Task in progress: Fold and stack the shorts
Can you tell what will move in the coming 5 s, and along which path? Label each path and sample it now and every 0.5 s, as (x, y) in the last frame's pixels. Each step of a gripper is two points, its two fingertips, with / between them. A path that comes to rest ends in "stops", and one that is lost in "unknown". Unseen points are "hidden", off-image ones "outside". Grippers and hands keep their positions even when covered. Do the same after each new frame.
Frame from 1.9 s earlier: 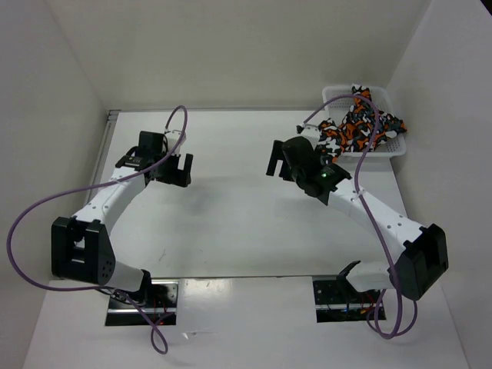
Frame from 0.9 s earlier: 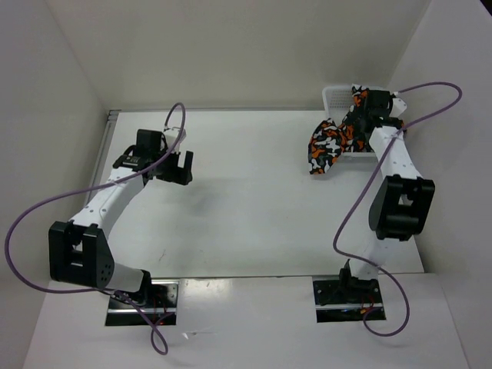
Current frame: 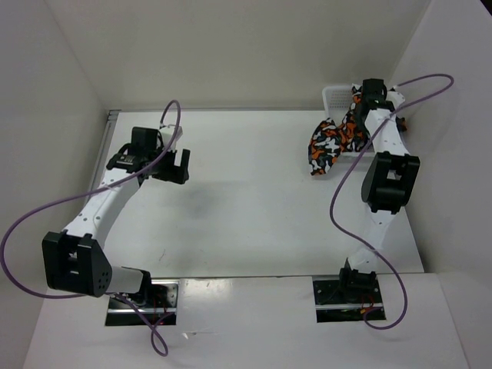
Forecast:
orange camouflage shorts: (354, 132) (281, 57) (235, 178) (224, 209) (224, 209) (224, 209) (220, 198) (215, 183) (210, 191) stops
robot's left gripper: (165, 171)/(188, 177) (164, 155)/(187, 161) (125, 132)/(153, 136) (138, 154)/(164, 157) (193, 198)/(210, 209) (213, 199)/(227, 209) (220, 166)/(220, 166) (185, 112)/(187, 113) (161, 148)/(184, 153) (178, 219)/(195, 225) (190, 214)/(190, 214)
robot's right gripper: (364, 128)/(364, 128) (311, 17)/(311, 17) (245, 94)/(271, 102) (262, 136)/(290, 143) (269, 195)/(292, 204) (256, 209)/(279, 217) (267, 217)/(268, 217) (274, 198)/(278, 199) (271, 186)/(295, 195) (281, 199)/(297, 212) (273, 206)/(283, 217)

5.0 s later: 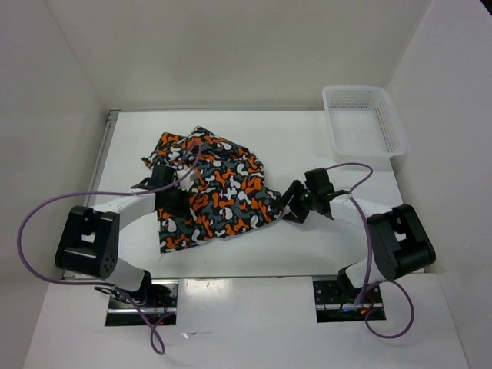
orange camouflage shorts: (211, 190) (217, 186) (226, 184) (226, 184) (227, 183) (214, 176) (209, 174) (209, 173) (218, 139) (221, 114) (230, 115)
robot's left gripper: (190, 214)/(190, 214) (180, 163)/(180, 163) (173, 208)/(189, 211) (182, 249)/(196, 257) (198, 245)/(199, 246) (155, 180)/(155, 180) (154, 183)/(154, 183) (154, 180)/(154, 180) (152, 122)/(152, 122) (117, 73)/(117, 73) (82, 41)/(82, 41)
robot's right gripper: (273, 206)/(283, 217) (280, 165)/(281, 165) (289, 194)/(308, 210) (291, 189)/(309, 205) (290, 188)/(309, 204) (288, 189)/(307, 204) (271, 205)/(283, 215) (267, 207)/(268, 208) (284, 131)/(284, 131) (312, 93)/(312, 93) (351, 80)/(351, 80)

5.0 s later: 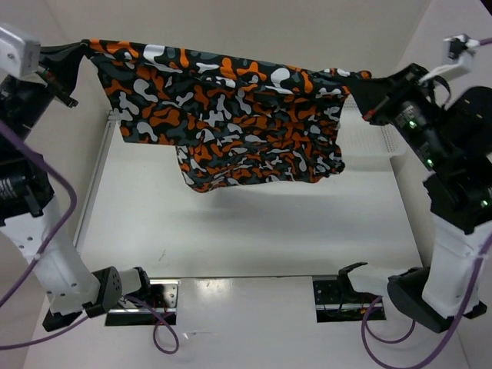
orange camouflage shorts: (231, 115) (235, 172) (278, 214) (285, 223) (284, 224) (282, 221) (274, 213) (243, 185) (238, 125) (229, 154) (225, 175)
robot's left gripper: (82, 41)/(82, 41) (70, 33)/(70, 33) (114, 88)/(114, 88) (172, 141)/(172, 141) (205, 210)/(220, 223) (211, 232)/(224, 247) (214, 226)/(214, 226) (172, 119)/(172, 119) (100, 69)/(100, 69) (81, 76)/(81, 76) (141, 74)/(141, 74)
robot's right gripper: (351, 80)/(351, 80) (358, 92)/(358, 92) (299, 126)/(299, 126) (290, 142)/(290, 142) (293, 148)/(293, 148) (293, 148)/(293, 148) (294, 149)/(294, 149) (300, 124)/(300, 124) (348, 79)/(348, 79) (354, 91)/(354, 91) (321, 114)/(321, 114)

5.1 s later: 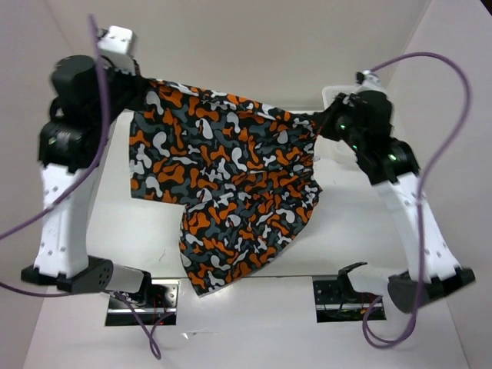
orange camouflage shorts: (224, 177) (230, 188) (230, 194) (234, 206) (237, 212) (238, 217) (239, 219) (239, 217) (232, 196) (229, 185) (229, 184)
robot's left gripper: (148, 80)/(148, 80) (160, 115)/(160, 115) (163, 125)/(163, 125) (181, 171)/(181, 171) (186, 216)/(186, 216) (191, 252)/(196, 261) (196, 235)/(201, 243) (198, 221)/(202, 223) (203, 181)/(206, 181) (186, 136)/(195, 138) (189, 177)/(197, 178)
robot's right gripper: (315, 118)/(315, 118) (287, 130)/(287, 130) (285, 131)/(285, 131) (296, 158)/(296, 158) (304, 185)/(304, 185) (315, 193)/(315, 193) (300, 176)/(303, 178) (293, 190)/(295, 192) (277, 180)/(289, 190) (285, 156)/(294, 163) (299, 164)/(315, 178)

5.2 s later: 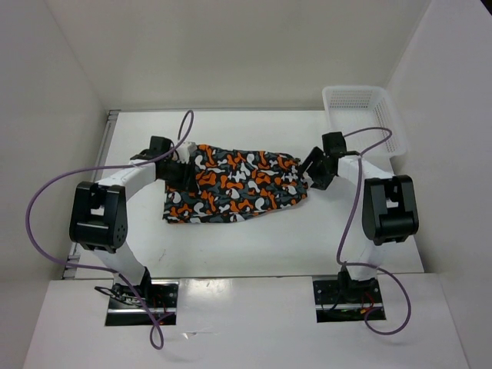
orange camouflage shorts: (229, 184) (223, 185) (216, 185) (215, 183) (218, 182) (221, 182) (226, 184) (224, 188) (213, 188) (208, 186) (207, 185)
robot's left gripper: (191, 190)/(198, 191) (191, 184)/(198, 185) (181, 184)/(189, 185) (166, 189)/(173, 190) (145, 184)/(161, 183) (160, 183)/(162, 183) (173, 188)/(173, 188) (176, 205)/(176, 205) (174, 207)/(174, 207) (166, 190)/(166, 190) (154, 187)/(164, 187)
robot's right gripper: (298, 174)/(311, 185) (283, 191)/(293, 198) (281, 196)/(296, 206) (285, 199)/(287, 201) (294, 196)/(294, 196) (296, 196)/(296, 196) (300, 190)/(300, 190) (280, 156)/(280, 156) (232, 170)/(232, 170) (219, 158)/(219, 158) (254, 177)/(254, 177)

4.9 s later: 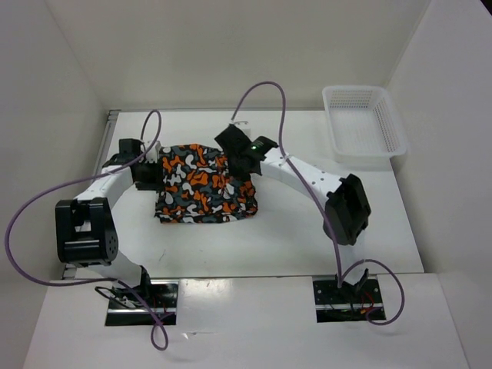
orange camouflage shorts: (204, 184) (214, 185) (215, 185) (236, 184) (235, 182) (230, 183) (229, 184) (229, 183) (229, 183) (225, 181) (224, 181)
robot's left gripper: (156, 188)/(165, 188) (161, 186)/(161, 186) (163, 183)/(163, 183) (182, 186)/(182, 186) (193, 189)/(193, 189) (195, 189)/(195, 189) (195, 188)/(195, 188) (190, 189)/(190, 189) (220, 174)/(220, 174) (208, 181)/(208, 181) (195, 146)/(214, 154)
robot's right gripper: (237, 172)/(237, 172) (274, 174)/(274, 174) (277, 174)/(277, 174) (296, 167)/(296, 167) (267, 154)/(267, 154) (231, 164)/(231, 164) (202, 163)/(219, 162) (239, 172)/(240, 172) (250, 168)/(250, 168) (254, 167)/(256, 168) (256, 123)/(280, 132)

